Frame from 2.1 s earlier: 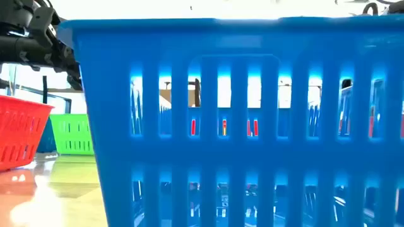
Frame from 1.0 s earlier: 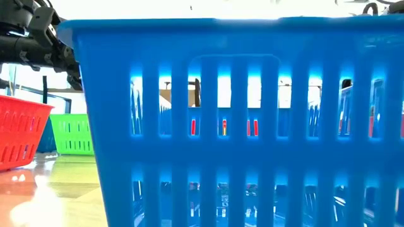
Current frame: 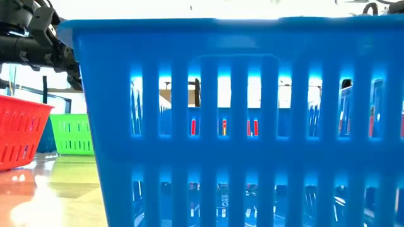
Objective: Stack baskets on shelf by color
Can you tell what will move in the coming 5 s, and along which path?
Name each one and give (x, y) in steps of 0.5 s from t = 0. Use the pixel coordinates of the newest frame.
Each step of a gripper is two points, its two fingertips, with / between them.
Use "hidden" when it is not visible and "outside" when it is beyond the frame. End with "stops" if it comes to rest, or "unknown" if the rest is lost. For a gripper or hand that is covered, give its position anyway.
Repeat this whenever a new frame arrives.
left gripper: (107, 79)/(104, 85) (111, 70)/(109, 77) (114, 62)/(112, 70) (116, 50)/(115, 58) (117, 36)/(116, 44) (117, 20)/(114, 27) (107, 23)/(103, 27) (86, 52)/(82, 54) (62, 75)/(57, 75) (50, 86)/(45, 86) (48, 94)/(38, 92)

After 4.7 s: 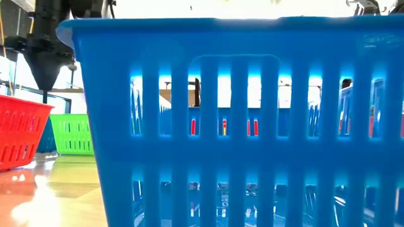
blue plastic basket: (45, 134) (45, 134) (45, 134) (45, 134) (45, 134) (45, 134) (45, 133) (44, 131) (43, 129) (44, 90) (69, 56)
left gripper: (48, 91)/(43, 91) (47, 96)/(35, 93) (48, 103)/(36, 99) (47, 109)/(36, 105) (45, 114)/(35, 110) (47, 122)/(37, 116) (45, 123)/(39, 119) (41, 118)/(38, 116) (38, 111)/(34, 110) (48, 80)/(44, 79) (69, 50)/(65, 49)

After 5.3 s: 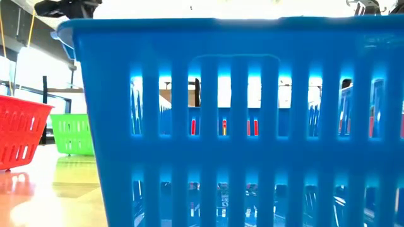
blue plastic basket: (97, 48) hidden hidden hidden hidden (146, 67) (147, 67) (148, 71) (149, 74) stops
left gripper: (86, 42)/(82, 41) (101, 45)/(97, 45) (111, 47)/(107, 47) (121, 49)/(117, 49) (135, 54)/(131, 54) (143, 61)/(139, 61) (143, 61)/(138, 61) (145, 63)/(137, 63) (147, 64)/(135, 64) (149, 62)/(137, 63) (153, 55)/(141, 58)

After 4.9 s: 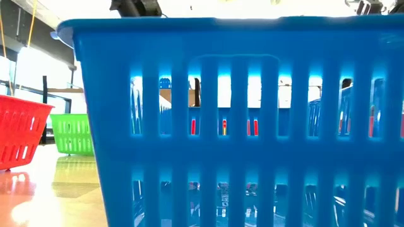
red plastic basket: (225, 132) (225, 132) (225, 132) (225, 132) (225, 132) (225, 132) (225, 132) (225, 132) (225, 131) (209, 99) (183, 60)
left gripper: (150, 59)/(139, 62) (162, 36)/(151, 42) (163, 11)/(160, 16) (166, 7)/(163, 13) (168, 2)/(167, 9) (167, 0)/(163, 0) (162, 0)/(158, 3) (162, 0)/(158, 3) (157, 0)/(153, 7) (152, 8)/(144, 16) (152, 12)/(141, 20)
right gripper: (336, 68)/(341, 79) (322, 58)/(328, 68) (306, 50)/(314, 59) (298, 54)/(308, 62) (290, 58)/(302, 64) (281, 69)/(297, 73) (261, 105)/(278, 110) (240, 112)/(264, 120) (243, 119)/(251, 122) (221, 87)/(225, 89) (190, 48)/(194, 50)

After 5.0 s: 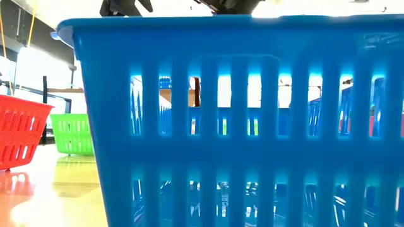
red plastic basket: (181, 57) (175, 54) (172, 54) (172, 55) (172, 58) (171, 60) hidden (147, 29) (135, 26) (129, 41) (127, 59)
left gripper: (152, 12)/(141, 20) (156, 17)/(143, 25) (157, 27)/(143, 33) (158, 38)/(144, 42) (155, 46)/(145, 48) (150, 48)/(145, 49) (144, 48)/(140, 48) (137, 28)/(133, 28) (128, 25)/(124, 26) (121, 42)/(117, 42) (120, 55)/(116, 55)
right gripper: (188, 45)/(192, 48) (182, 42)/(186, 45) (181, 42)/(184, 45) (181, 43)/(184, 45) (181, 44)/(185, 47) (182, 44)/(192, 50) (194, 31)/(222, 32) (204, 25)/(239, 24) (211, 34)/(238, 35) (215, 47)/(236, 49) (218, 56)/(237, 58)

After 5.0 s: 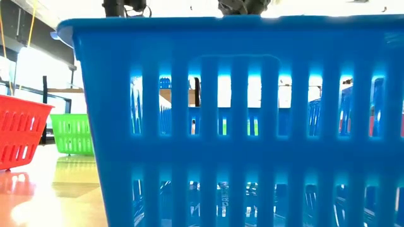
red plastic basket: (127, 58) (126, 70) stops
left gripper: (120, 54)/(116, 54) (122, 62)/(119, 62) (127, 63)/(118, 64) (129, 64)/(117, 64) (129, 64)/(117, 64) (129, 64)/(117, 64) (129, 64)/(117, 64) (133, 64)/(120, 64) (131, 64)/(119, 64) (128, 62)/(115, 62) (117, 54)/(105, 54)
right gripper: (218, 55)/(237, 58) (219, 60)/(238, 62) (220, 62)/(239, 64) stops

